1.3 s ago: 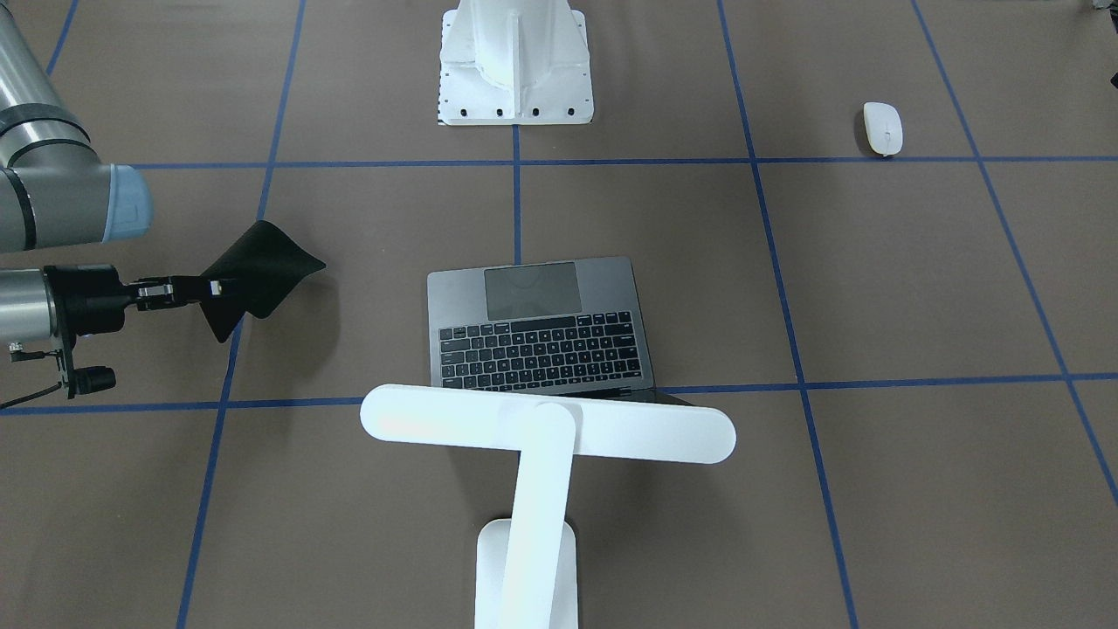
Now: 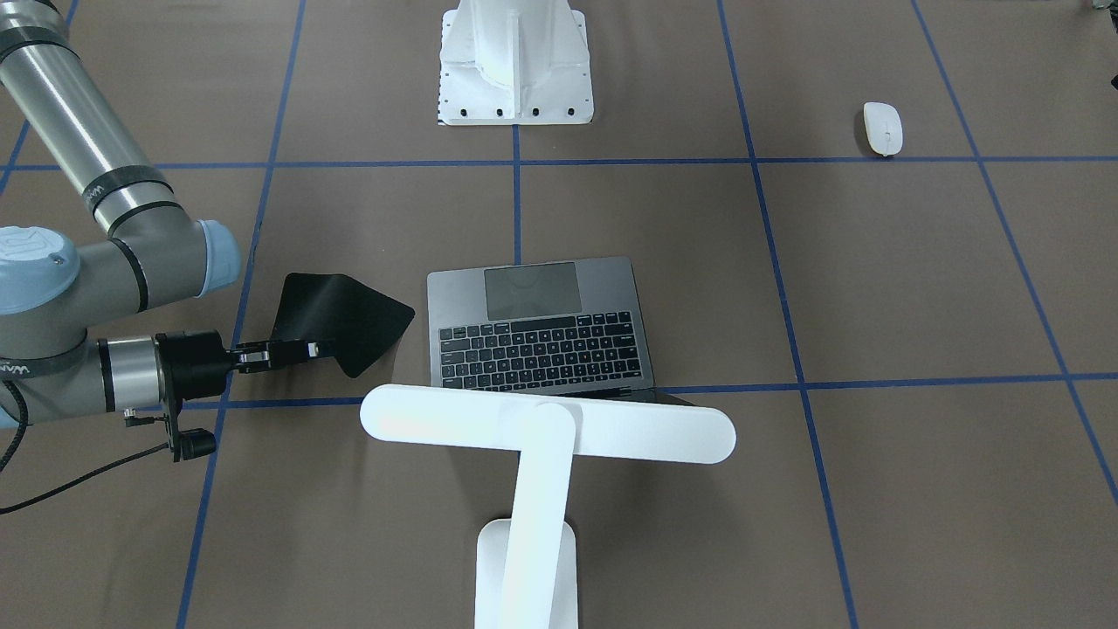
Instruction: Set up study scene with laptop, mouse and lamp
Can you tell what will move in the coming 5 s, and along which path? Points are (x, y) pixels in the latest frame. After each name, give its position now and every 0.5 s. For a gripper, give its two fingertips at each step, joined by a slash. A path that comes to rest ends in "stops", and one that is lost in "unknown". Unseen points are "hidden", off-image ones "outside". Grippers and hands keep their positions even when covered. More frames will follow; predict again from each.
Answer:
robot's left gripper: outside outside outside/(1116, 88) outside/(1116, 88) outside/(1116, 88) outside/(1114, 86) outside/(1114, 89) outside/(1088, 103) (1094, 141)/(1024, 135) (1043, 151)/(980, 145) (992, 146)/(935, 142)
robot's right gripper: (338, 349)/(335, 349) (345, 362)/(328, 365) (318, 380)/(299, 386) (250, 385)/(231, 390) (152, 371)/(133, 369) (65, 340)/(35, 332) outside outside outside outside outside

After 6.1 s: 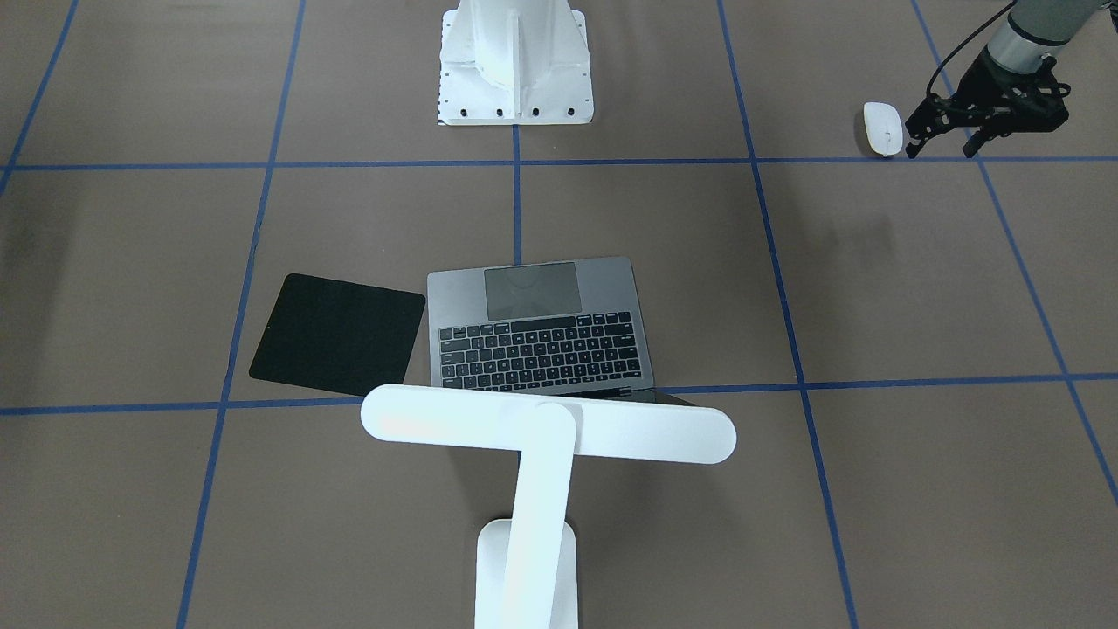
white computer mouse: (882, 128) (882, 128) (882, 128) (882, 128) (882, 128) (882, 128) (859, 128) (833, 129) (798, 133) (749, 141) (702, 152)
robot's left gripper: (963, 156)/(909, 157) (939, 141)/(887, 141) (921, 137)/(870, 135) (912, 137)/(863, 135) (905, 138)/(858, 135) (893, 140)/(863, 137) (881, 138)/(851, 134) (849, 145)/(820, 140) (806, 140)/(775, 135) (761, 153)/(729, 148) (714, 164)/(680, 160)

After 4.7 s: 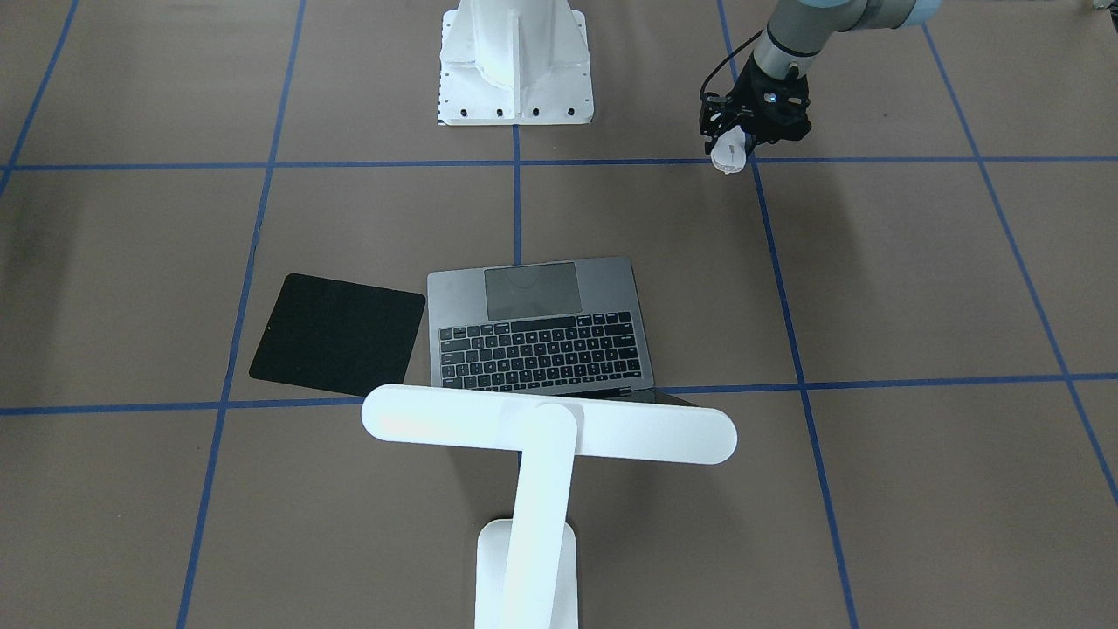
white computer mouse: (728, 145) (678, 158) (617, 173) (555, 188) (497, 205) (455, 233) (413, 260) (386, 281) (372, 297) (366, 310) (364, 322)
robot's left gripper: (739, 159)/(706, 154) (694, 171)/(661, 166) (635, 187)/(599, 183) (576, 207)/(538, 203) (514, 216)/(474, 213) (468, 242)/(427, 240) (432, 274)/(390, 270) (410, 291)/(369, 287) (395, 311)/(355, 306) (389, 327)/(349, 322) (386, 337)/(346, 333)

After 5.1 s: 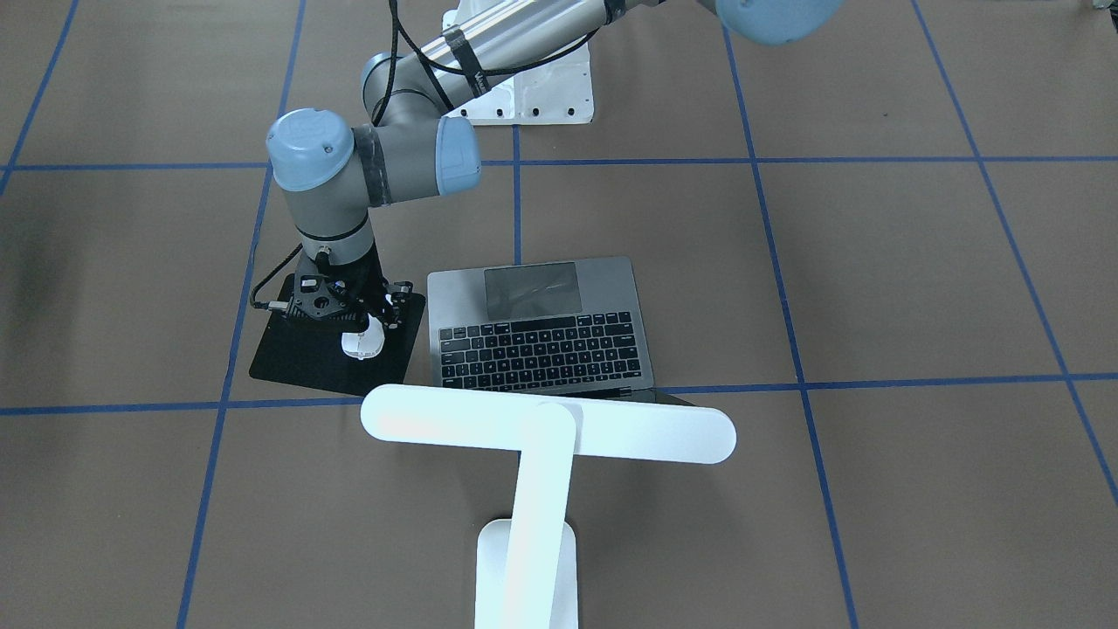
robot's left gripper: (387, 338)/(347, 335) (386, 338)/(346, 337) (385, 340)/(346, 339) (390, 338)/(338, 337) (383, 332)/(318, 329) (407, 312)/(338, 309) (548, 296)/(481, 290) (762, 299)/(695, 288) (1005, 276)/(935, 264) (1098, 251)/(1030, 240) (1102, 248)/(1036, 238)

